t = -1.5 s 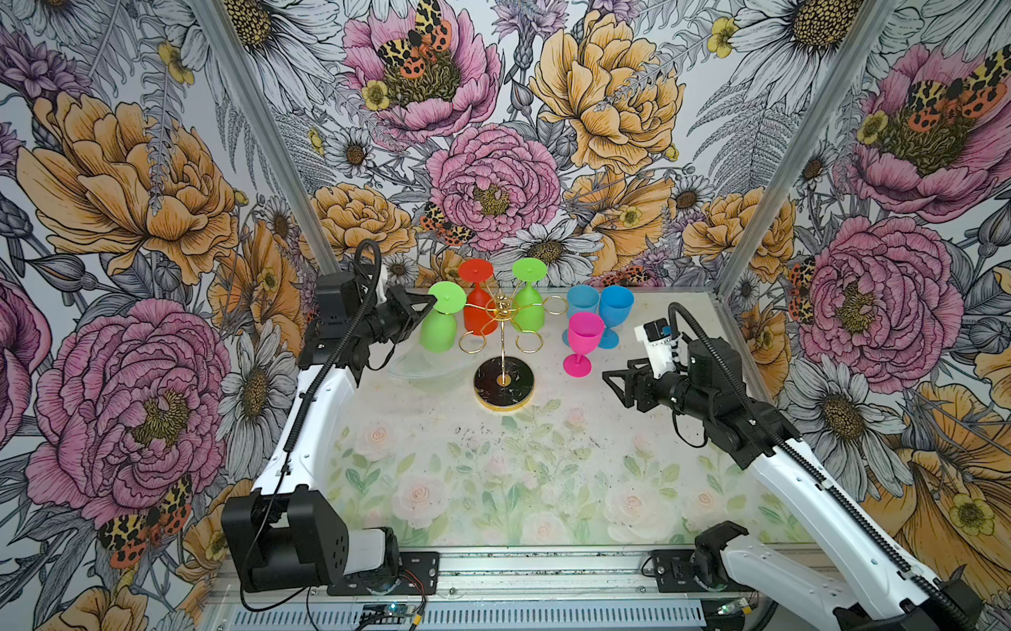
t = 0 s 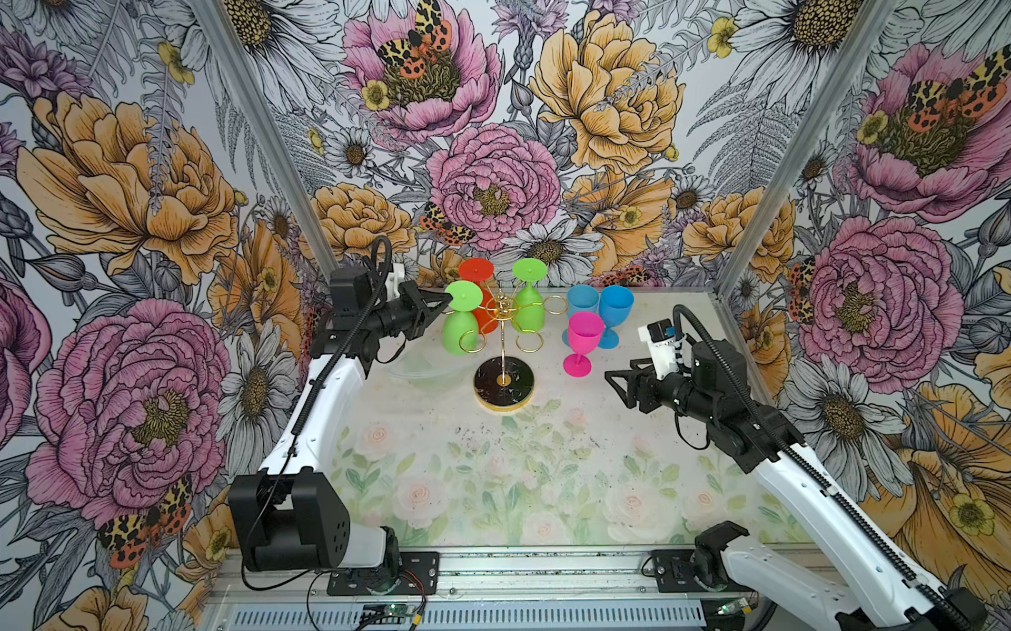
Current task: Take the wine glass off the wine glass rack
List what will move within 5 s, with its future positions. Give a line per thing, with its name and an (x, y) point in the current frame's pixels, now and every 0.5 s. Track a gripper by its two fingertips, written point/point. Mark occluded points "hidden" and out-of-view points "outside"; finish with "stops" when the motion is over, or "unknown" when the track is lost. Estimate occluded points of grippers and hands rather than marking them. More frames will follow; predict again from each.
green plastic wine glass: (461, 319) (449, 314) (437, 309) (421, 309) (408, 331) (414, 369) (450, 405) (490, 429) (540, 434) (543, 413) (549, 409)
robot's left gripper: (451, 298)/(451, 297) (452, 293)/(452, 292) (438, 288)/(438, 287) (410, 286)/(411, 285) (401, 312)/(401, 311) (410, 354)/(411, 353) (452, 402)/(453, 402) (490, 419)/(491, 419) (540, 438)/(541, 438) (561, 447)/(562, 449) (552, 459)/(552, 461)

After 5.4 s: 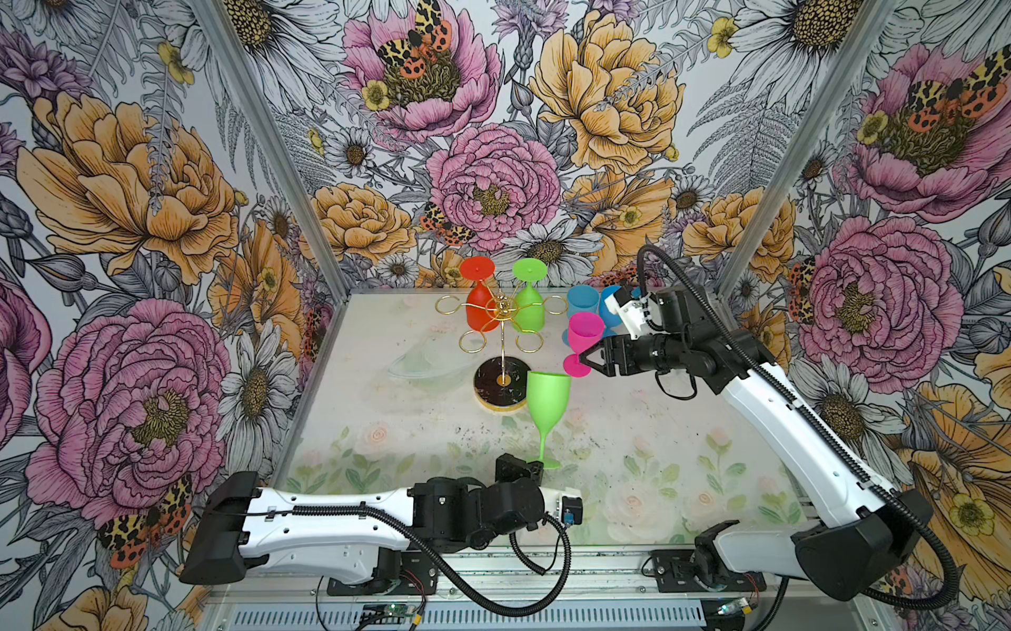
green plastic wine glass: (547, 410) (543, 404) (547, 401) (548, 401) (550, 400) (552, 398) (561, 389) (584, 375) (608, 366) (624, 354) (625, 347)
robot's left gripper: (540, 463)/(540, 465) (532, 457)/(531, 458) (532, 453)/(532, 455) (531, 451)/(531, 452) (529, 451)/(528, 452) (530, 449)/(528, 453) (530, 445)/(527, 467) (504, 413)/(527, 444) (458, 384)/(499, 408) (427, 378)/(472, 390) (406, 372)/(452, 376)
robot's right gripper: (581, 358)/(601, 355) (568, 372)/(585, 367) (568, 370)/(584, 365) (565, 373)/(575, 370) (569, 372)/(571, 371) (571, 371)/(572, 371) (581, 364)/(581, 364) (607, 352)/(607, 351) (637, 345)/(638, 345) (651, 337)/(652, 337) (651, 333)/(652, 333)

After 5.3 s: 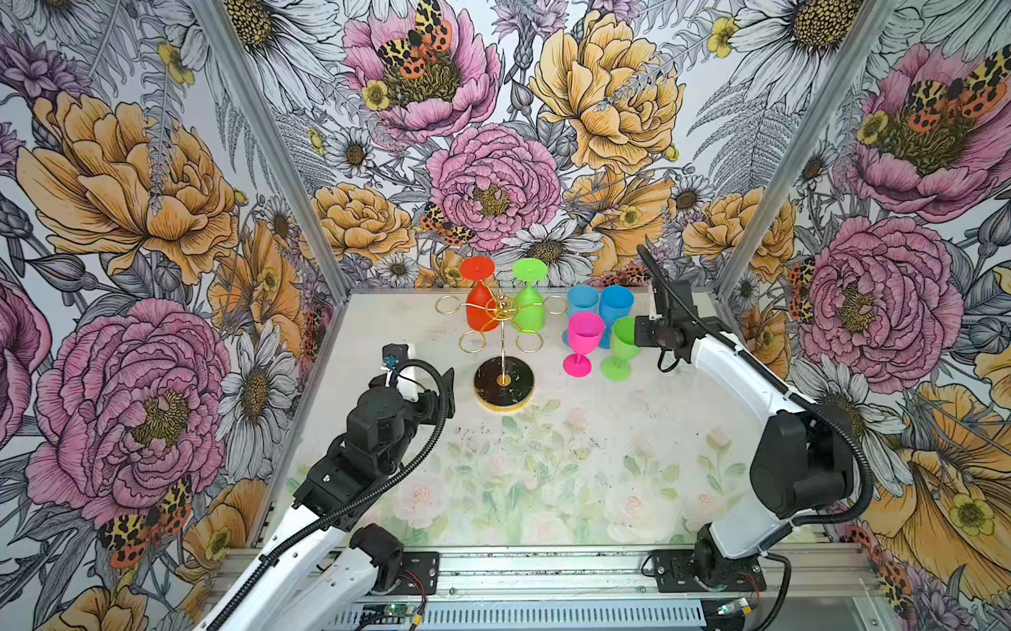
robot's right gripper: (648, 329)/(648, 329) (643, 325)/(644, 325) (641, 323)/(642, 323) (635, 323)/(640, 324) (631, 308)/(655, 310) (609, 283)/(631, 287) (569, 280)/(586, 284) (552, 271)/(566, 277) (541, 271)/(551, 277) (540, 269)/(545, 273) (541, 265)/(541, 265)

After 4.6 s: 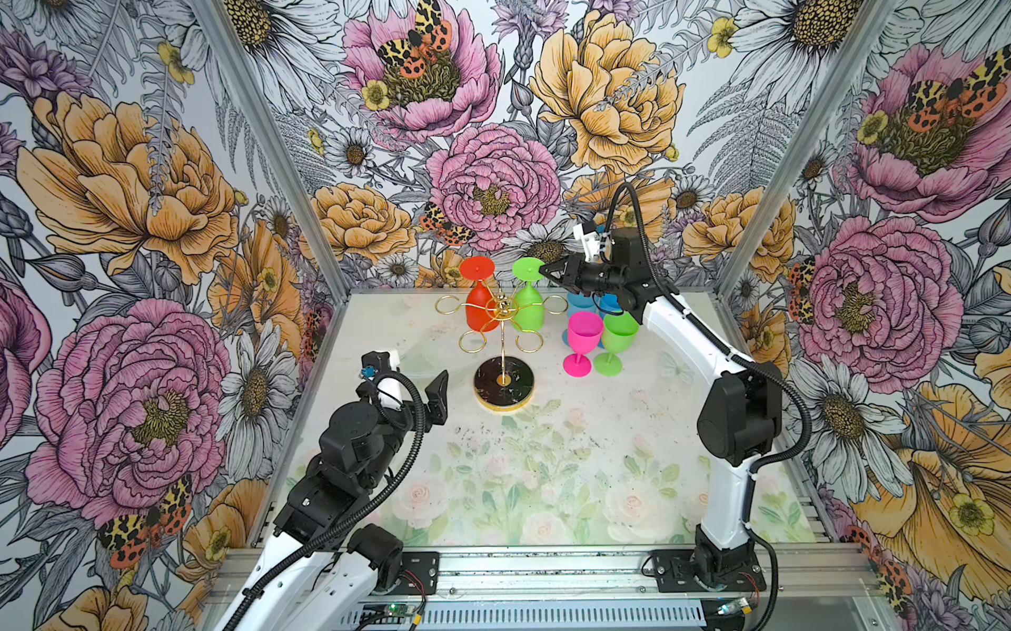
green plastic wine glass: (529, 298) (532, 278) (529, 282) (529, 288) (533, 290) (546, 287) (570, 284) (590, 302) (586, 330) (566, 366) (549, 393)
robot's left gripper: (400, 370)/(446, 373) (399, 370)/(446, 374) (399, 370)/(446, 374) (399, 370)/(446, 374) (399, 370)/(446, 374) (400, 372)/(446, 375) (403, 372)/(449, 377) (421, 374)/(464, 384) (460, 379)/(493, 402) (499, 396)/(515, 419) (516, 410)/(523, 429)
robot's right gripper: (540, 269)/(544, 272) (541, 262)/(541, 262) (537, 264)/(537, 264) (538, 272)/(538, 272) (543, 272)/(543, 272) (556, 274)/(556, 274) (579, 269)/(579, 269) (605, 284)/(606, 284) (597, 344)/(598, 343) (566, 393)/(567, 392) (555, 402)/(555, 402)

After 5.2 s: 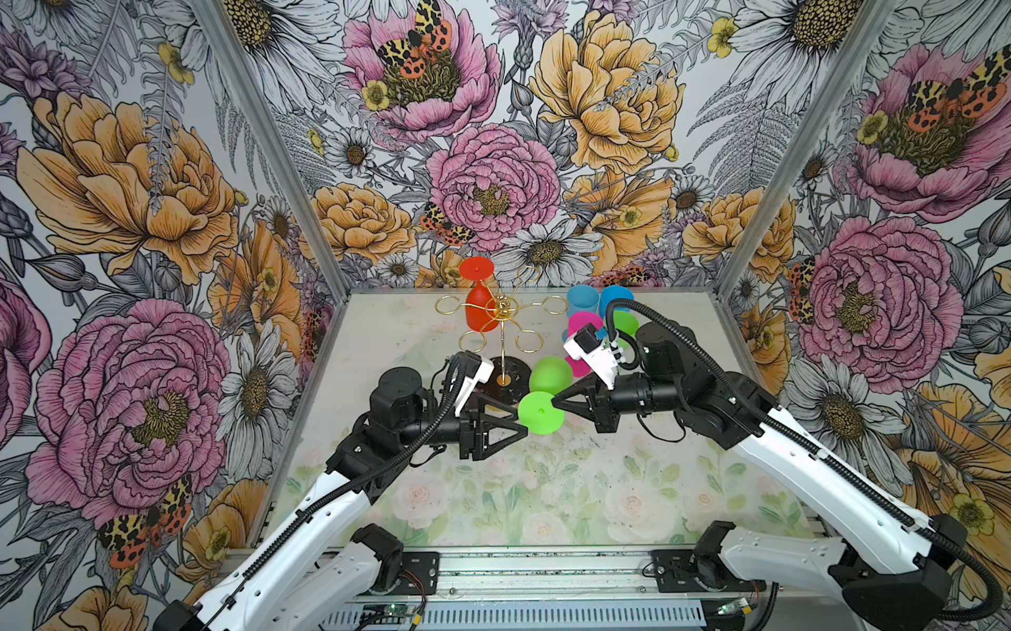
green plastic wine glass: (547, 391) (541, 390) (534, 393) (527, 395) (516, 398) (520, 402) (527, 406) (530, 410) (533, 413) stops
robot's left gripper: (520, 415)/(526, 432) (524, 418)/(528, 430) (525, 421)/(527, 425) (525, 421)/(525, 422) (515, 429)/(516, 430) (526, 448)/(527, 449) (529, 460)/(530, 461) (530, 466)/(530, 468) (522, 466)/(523, 468) (518, 462)/(518, 464) (513, 460)/(513, 461)
robot's right gripper: (554, 401)/(554, 401) (549, 401)/(550, 400) (546, 403)/(546, 402) (546, 406)/(548, 403) (558, 399)/(569, 385) (572, 378)/(589, 374) (573, 374)/(591, 374) (569, 379)/(588, 380) (565, 366)/(583, 366) (554, 378)/(571, 376) (553, 382)/(565, 381)

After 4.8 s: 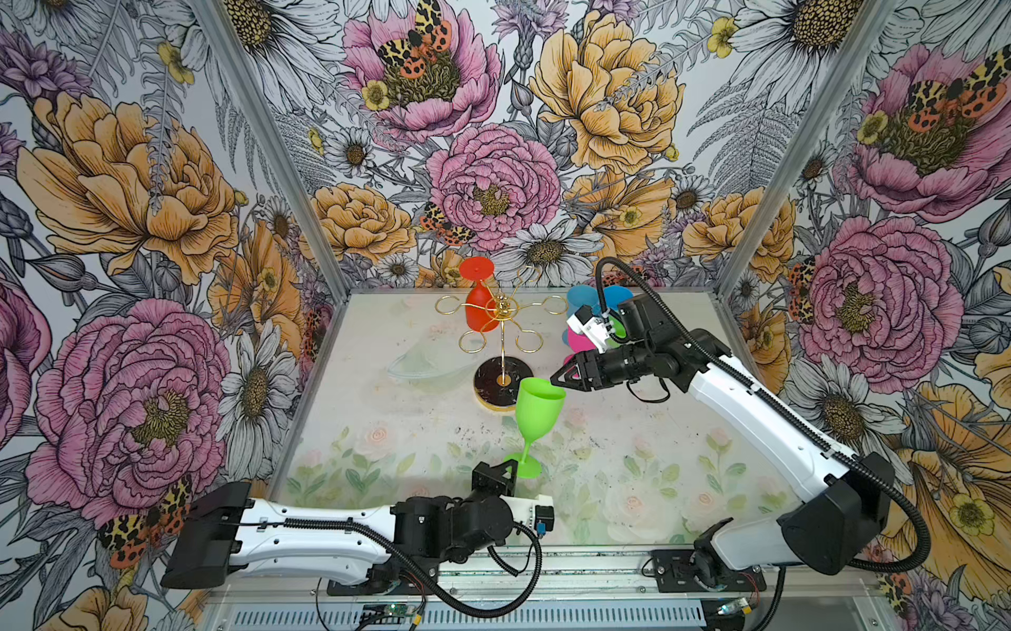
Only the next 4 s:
green plastic wine glass: (537, 418) (534, 417) (534, 416) (535, 416) (543, 408) (560, 388) (576, 373) (584, 373) (587, 374)
robot's left gripper: (515, 462)/(515, 463) (512, 457)/(512, 458) (507, 455)/(507, 456) (506, 451)/(504, 457) (508, 446)/(506, 468) (506, 437)/(513, 470) (466, 384)/(503, 417) (429, 364)/(475, 383) (394, 356)/(441, 360)
robot's right gripper: (553, 381)/(566, 379) (550, 388)/(558, 387) (549, 390)/(551, 390) (551, 390)/(551, 390) (563, 381)/(563, 381) (584, 362)/(584, 362) (601, 352)/(602, 352) (607, 355)/(608, 355) (609, 356)/(610, 356)

